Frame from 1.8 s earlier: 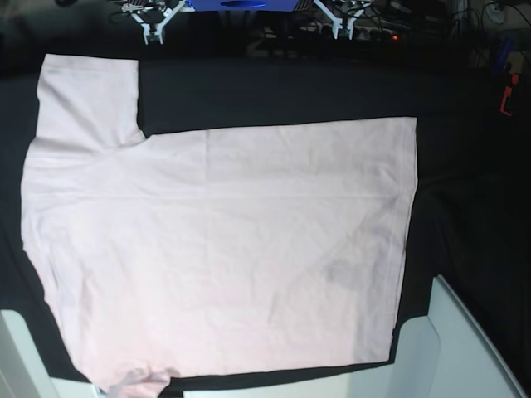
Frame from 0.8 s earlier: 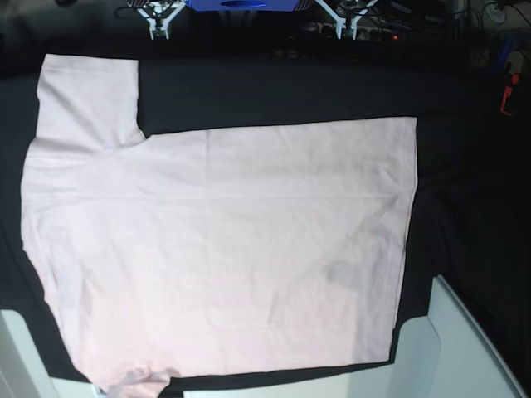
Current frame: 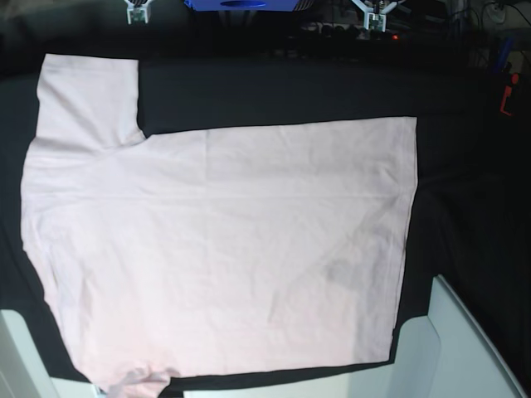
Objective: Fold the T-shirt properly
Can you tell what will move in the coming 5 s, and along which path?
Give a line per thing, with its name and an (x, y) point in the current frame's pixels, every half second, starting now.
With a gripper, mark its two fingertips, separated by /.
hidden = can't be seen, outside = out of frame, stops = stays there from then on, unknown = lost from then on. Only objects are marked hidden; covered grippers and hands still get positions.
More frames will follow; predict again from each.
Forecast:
robot's left gripper: (364, 12)/(364, 12) (407, 52)/(406, 52) (440, 86)/(440, 86) (450, 97)/(449, 97) (450, 98)/(449, 98) (450, 97)/(450, 97) (450, 97)/(449, 97) (461, 111)/(434, 117) (431, 111)/(402, 118) (429, 112)/(402, 120) (412, 127)/(384, 136)
robot's right gripper: outside (109, 29)/(108, 29) (57, 94)/(57, 94) (42, 90)/(6, 82) (47, 96)/(19, 81) (61, 93)/(33, 79) (70, 98)/(60, 94) (70, 94)/(69, 94) stops

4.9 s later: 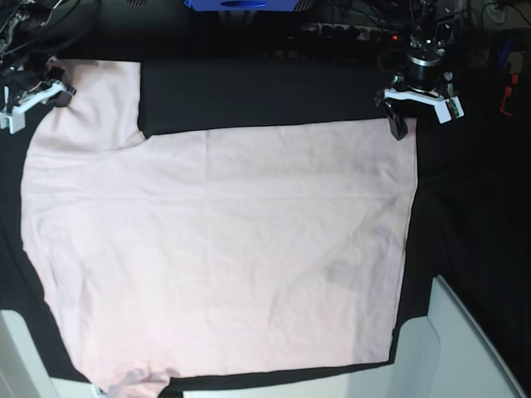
pale pink T-shirt: (212, 239) (212, 239) (210, 235) (212, 224) (215, 223) (214, 232) (213, 240) (213, 250) (214, 253) stops
robot's left gripper: (420, 122)/(393, 131) (401, 133)/(379, 139) (390, 130)/(389, 131) (397, 117)/(396, 117) (429, 121)/(428, 121) (412, 147)/(411, 147) (422, 171)/(421, 171) (419, 184)/(418, 185) (420, 195)/(419, 196) (416, 203)/(415, 203) (412, 210)/(412, 211)
robot's right gripper: (70, 97)/(69, 96) (70, 97)/(69, 96) (65, 91)/(64, 90) (41, 75)/(40, 75) (27, 94)/(26, 93) (24, 133)/(23, 132) (19, 157)/(19, 157) (24, 188)/(23, 188) (37, 207)/(36, 207) (41, 222)/(41, 222) (74, 234)/(73, 233)

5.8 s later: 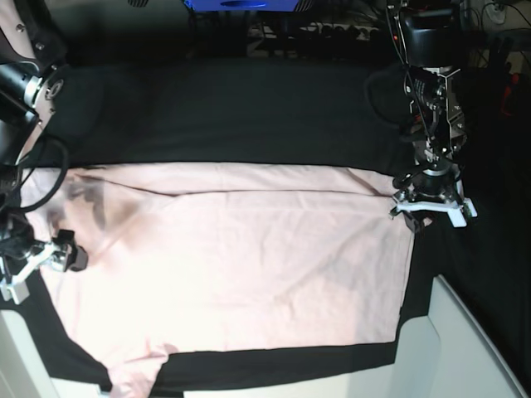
robot's left gripper: (423, 215)/(409, 225) (452, 176)/(429, 189) (437, 141)/(437, 141) (437, 141)/(437, 141) (437, 141)/(437, 141) (437, 141)/(437, 141) (437, 138)/(437, 138) (437, 138)/(437, 138) (436, 134)/(436, 134) stops
robot's right gripper: (86, 261)/(52, 254) (76, 216)/(40, 211) (86, 192)/(53, 184) (107, 184)/(74, 175) (120, 184)/(104, 180) (105, 185)/(81, 177) (99, 191)/(89, 187) (111, 201)/(109, 200) (124, 226)/(122, 226) (147, 253)/(145, 253) (177, 261)/(156, 259)

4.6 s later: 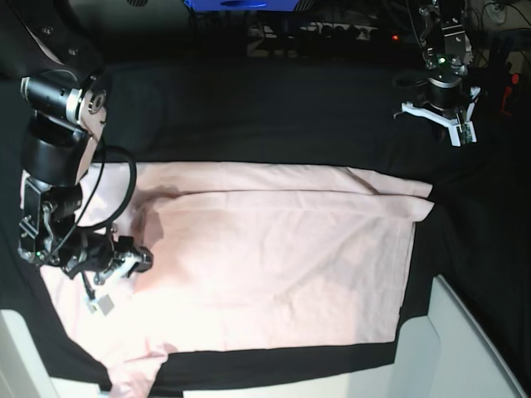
robot's left gripper: (436, 134)/(436, 134) (436, 132)/(436, 132) (436, 131)/(432, 132) (441, 140)/(422, 155) (419, 164)/(400, 180) (418, 171)/(399, 187) (419, 176)/(400, 191) (418, 171)/(399, 186) (412, 170)/(393, 186) (413, 180)/(396, 197) (402, 187)/(401, 188)
robot's right gripper: (150, 259)/(148, 258) (181, 262)/(152, 258) (63, 210)/(38, 194) (61, 148)/(40, 130) (67, 143)/(49, 125) (71, 146)/(52, 129) stops

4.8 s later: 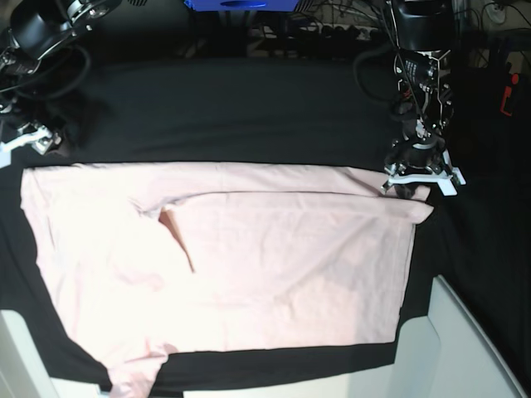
pale pink T-shirt: (216, 258) (216, 258) (216, 258) (216, 258) (217, 253) (222, 234) (226, 216) (232, 201) (237, 189) stops
robot's left gripper: (407, 184)/(399, 192) (402, 185)/(401, 185) (402, 184)/(401, 185) (402, 182)/(401, 183) (403, 176)/(401, 177) (420, 143)/(419, 144) (432, 134)/(431, 135) (443, 108)/(442, 109) (442, 92)/(441, 92) (449, 96)/(444, 99) (465, 87)/(451, 98)
robot's right gripper: (72, 146)/(52, 130) (66, 144)/(54, 123) (59, 181)/(54, 156) (53, 194)/(52, 177) (56, 179)/(56, 178) (46, 134)/(46, 134) (45, 121)/(44, 121) (51, 111)/(50, 110) (51, 110)/(51, 109) (60, 112)/(56, 105) (46, 101)/(41, 85)

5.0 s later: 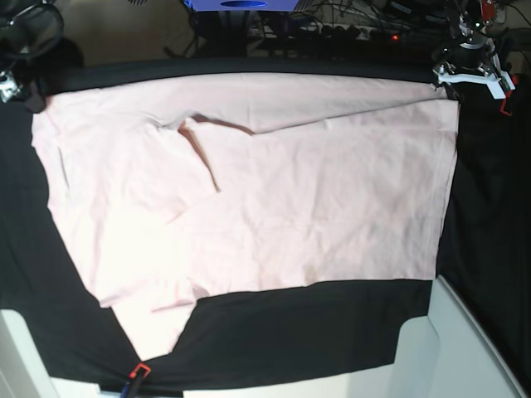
robot's left gripper: (465, 87)/(451, 98) (524, 96)/(511, 107) (466, 97)/(466, 97) (465, 82)/(448, 94) (448, 92)/(431, 104) (430, 106)/(427, 107) (431, 124)/(430, 125) (430, 135)/(429, 136) (429, 132)/(426, 135) (468, 139)/(456, 150) (479, 146)/(460, 152)
robot's right gripper: (46, 101)/(41, 85) (15, 117)/outside (71, 115)/(70, 115) (78, 119)/(77, 119) (78, 119)/(76, 119) (78, 118)/(77, 118) (82, 110)/(81, 110) (82, 110)/(81, 110) (82, 109)/(81, 110) (82, 112)/(81, 113) (56, 189)/(47, 192)

